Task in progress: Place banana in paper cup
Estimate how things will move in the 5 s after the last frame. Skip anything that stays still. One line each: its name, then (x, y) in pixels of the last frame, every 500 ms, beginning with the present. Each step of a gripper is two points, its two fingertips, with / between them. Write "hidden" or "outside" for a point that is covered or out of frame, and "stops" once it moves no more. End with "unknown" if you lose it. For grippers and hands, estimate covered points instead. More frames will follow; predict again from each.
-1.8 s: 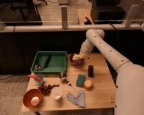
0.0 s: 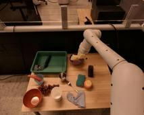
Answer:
peeled banana: (75, 57) (75, 57) (68, 61) (65, 65) (62, 69) (59, 73) (55, 78) (54, 80) (53, 83) (52, 85) (51, 87)
robot's right gripper: (77, 58)/(77, 57) (77, 58)/(76, 57) (70, 61)/(70, 60) (64, 64)/(64, 64) (62, 69)/(62, 68) (60, 72)/(59, 71) (58, 75)/(57, 74) (57, 79)/(56, 78) (56, 81)/(55, 81) (55, 84)/(54, 83) (55, 86)/(52, 84)

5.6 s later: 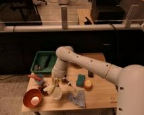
peeled banana: (50, 89) (51, 92) (53, 94) (54, 93) (56, 93) stops
robot's right gripper: (53, 86)/(52, 86) (54, 90)/(53, 89) (58, 92)/(52, 91) (65, 93)/(49, 88) (65, 92)/(48, 88) stops

